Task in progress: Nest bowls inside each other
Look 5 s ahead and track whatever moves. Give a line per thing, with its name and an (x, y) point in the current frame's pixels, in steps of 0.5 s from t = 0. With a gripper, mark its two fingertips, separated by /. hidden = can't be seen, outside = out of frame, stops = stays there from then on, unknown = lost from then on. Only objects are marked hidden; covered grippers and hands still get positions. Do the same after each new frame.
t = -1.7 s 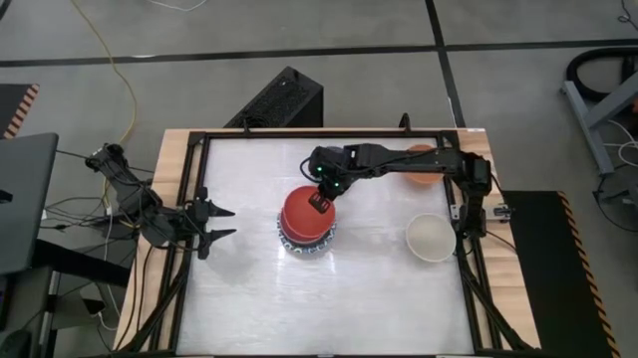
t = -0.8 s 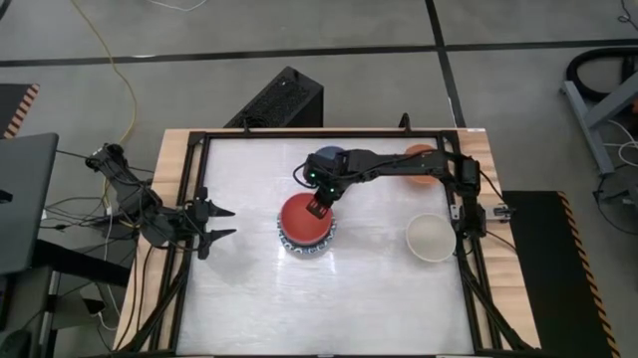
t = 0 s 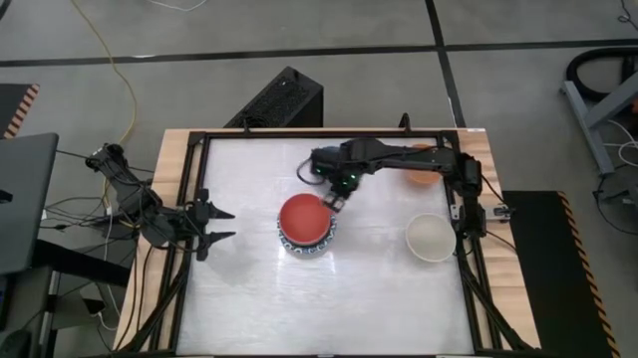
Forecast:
white bowl: (431, 238) (431, 238) (431, 238) (431, 238) (427, 235) (420, 231) (412, 226) (407, 223) stops
robot's right gripper: (343, 194)/(347, 188) (396, 183)/(402, 179) (424, 215)/(431, 212) (431, 222)/(438, 219) (428, 222)/(434, 221) (392, 216)/(397, 214) (384, 211)/(390, 209) (425, 206)/(433, 204) (425, 209)/(437, 206) (421, 214)/(433, 210) (421, 215)/(424, 214)

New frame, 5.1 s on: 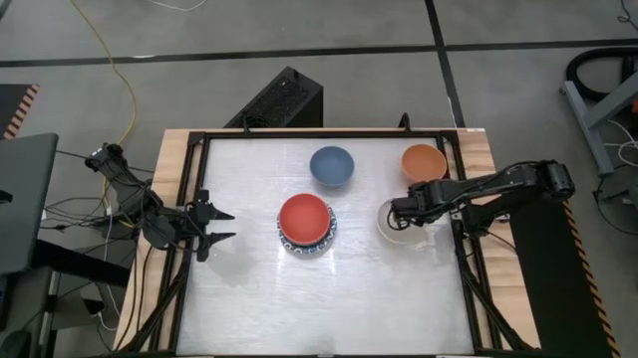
white bowl: (402, 221) (386, 220) (356, 211) (326, 203) (307, 210) (306, 216) (307, 218) stops
robot's right gripper: (422, 215)/(422, 215) (405, 213)/(406, 213) (387, 186)/(387, 186) (347, 186)/(347, 186) (321, 197)/(321, 197) (325, 202)/(325, 202) (324, 203)/(326, 201) (323, 199)/(327, 196) (304, 182)/(307, 179) (295, 184)/(298, 181) (291, 191)/(294, 188)

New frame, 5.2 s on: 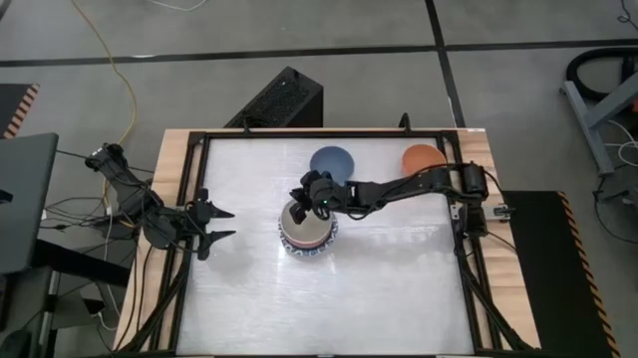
robot's right gripper: (290, 194)/(293, 191) (314, 178)/(318, 175) (387, 170)/(392, 168) (400, 170)/(410, 163) (408, 164)/(418, 155) (409, 175)/(418, 167) (409, 176)/(418, 167) (407, 174)/(416, 165) (404, 178)/(412, 169) (406, 175)/(409, 172) (401, 170)/(401, 170)

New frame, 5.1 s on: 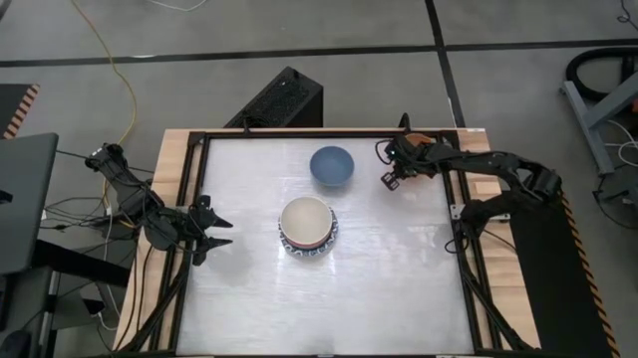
orange bowl: (416, 154) (387, 146) (359, 139) (341, 162) (326, 183) (313, 197) (312, 202) (310, 199) (311, 199) (310, 201) (309, 209)
robot's right gripper: (397, 167)/(397, 167) (371, 155)/(371, 155) (345, 154)/(345, 154) (328, 189)/(328, 189) (316, 214)/(316, 214) (310, 223)/(310, 223) (311, 230)/(311, 229) (309, 227)/(309, 226) (308, 228)/(308, 227) (312, 226)/(312, 225) (314, 235)/(314, 234)

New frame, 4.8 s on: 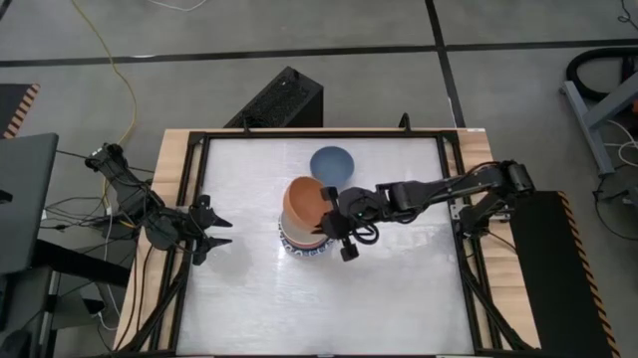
orange bowl: (308, 205) (310, 215) (310, 216) (311, 215) (306, 218) (308, 216) (310, 215) (309, 213) (308, 212) (307, 214) (305, 216)
robot's right gripper: (312, 232)/(312, 232) (318, 245)/(318, 245) (318, 245)/(317, 245) (322, 243)/(321, 243) (316, 248)/(315, 247) (316, 239)/(316, 239) (320, 239)/(320, 239) (317, 239)/(315, 236) (314, 232)/(313, 229) (315, 235)/(312, 226) (313, 237)/(308, 224)

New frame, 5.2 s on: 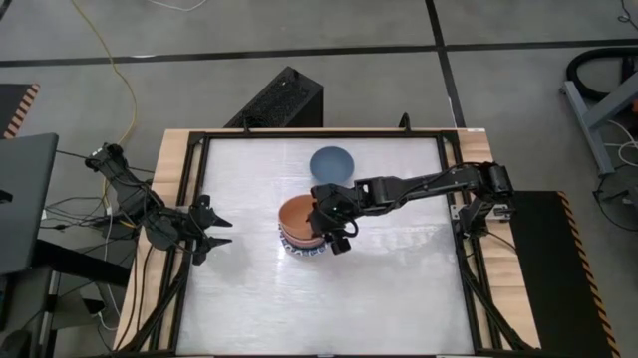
robot's right gripper: (312, 236)/(307, 221) (312, 238)/(306, 220) (306, 235)/(302, 217) (305, 224)/(306, 208) (309, 228)/(309, 227) (309, 230)/(309, 230) (308, 234)/(308, 233) (304, 229)/(304, 229) (324, 188)/(325, 187) (343, 178)/(343, 177) (360, 188)/(360, 187)

